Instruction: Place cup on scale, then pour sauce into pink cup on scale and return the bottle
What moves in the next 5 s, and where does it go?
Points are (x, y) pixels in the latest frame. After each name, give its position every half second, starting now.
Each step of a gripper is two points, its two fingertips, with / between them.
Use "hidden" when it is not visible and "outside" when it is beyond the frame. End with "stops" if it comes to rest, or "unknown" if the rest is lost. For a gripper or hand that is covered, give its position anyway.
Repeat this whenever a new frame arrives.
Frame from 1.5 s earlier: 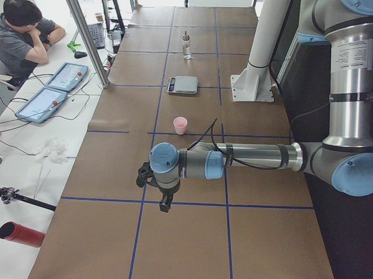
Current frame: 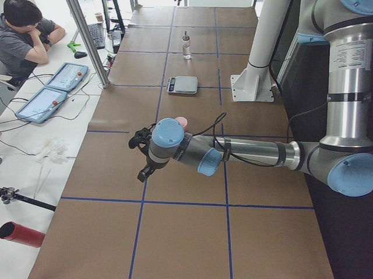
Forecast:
pink cup: (180, 126) (180, 126) (180, 126) (180, 126) (180, 126) (180, 126) (180, 126) (180, 121) (180, 114) (180, 101) (181, 86)
robot's left gripper: (147, 179)/(161, 163) (141, 164)/(158, 153) (146, 150)/(161, 137) (155, 136)/(162, 122) (172, 129)/(174, 118) (179, 128)/(180, 121) (179, 132)/(180, 126) (181, 130)/(181, 129) (180, 120)/(180, 120) (180, 94)/(179, 94) (180, 84)/(180, 84)

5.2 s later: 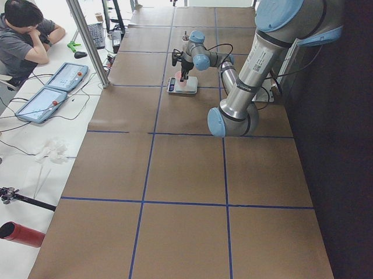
robot's left gripper: (182, 81)/(182, 81) (183, 81)/(183, 80) (184, 82)/(183, 73) (181, 83)/(185, 73) (160, 103)/(169, 94) (146, 159)/(156, 143) (165, 198)/(174, 178) (179, 203)/(187, 182) (184, 205)/(189, 183) (183, 201)/(188, 179) (182, 197)/(188, 176)
robot's right gripper: (173, 6)/(170, 2) (173, 6)/(170, 2) (173, 6)/(170, 2) (172, 5)/(169, 1) (175, 9)/(173, 6) (180, 17)/(179, 14) (191, 31)/(190, 27) (201, 46)/(199, 41) (201, 52)/(199, 46) (196, 51)/(194, 44) (191, 50)/(189, 43)

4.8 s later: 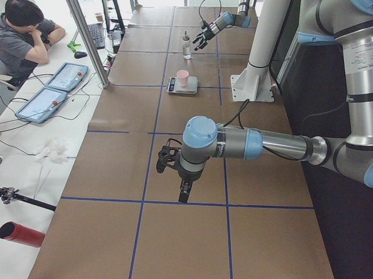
clear glass sauce bottle: (186, 47) (186, 47) (186, 47) (186, 47) (186, 46) (183, 44) (179, 42) (178, 44) (178, 47) (177, 48) (175, 50)
robot's right gripper: (193, 50)/(191, 44) (187, 48)/(186, 42) (184, 48)/(183, 41) (183, 48)/(183, 41) (181, 46)/(181, 41) (179, 43)/(178, 37) (175, 44)/(173, 37) (173, 49)/(171, 41) (177, 53)/(175, 44) (177, 58)/(175, 49) (173, 56)/(171, 47)

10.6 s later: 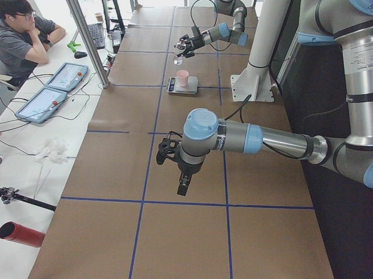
clear glass sauce bottle: (179, 53) (182, 53) (184, 49) (186, 46) stops
robot's right gripper: (177, 56)/(175, 48) (178, 54)/(176, 49) (180, 49)/(180, 44) (182, 45)/(182, 40) (183, 44)/(183, 39) (182, 45)/(182, 41) (183, 46)/(183, 39) (183, 46)/(183, 39) (187, 49)/(187, 42) (192, 51)/(192, 44) (193, 48)/(192, 40)

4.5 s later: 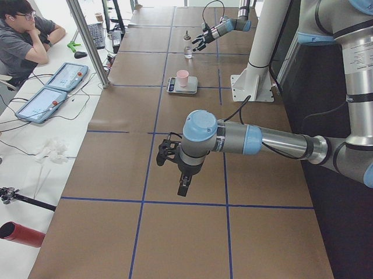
robot's right gripper: (192, 51)/(192, 44) (193, 47)/(192, 40) (189, 40)/(187, 32) (183, 28)/(180, 20) (179, 8)/(175, 1) outside (188, 1)/outside (190, 2)/outside (191, 4)/outside stops

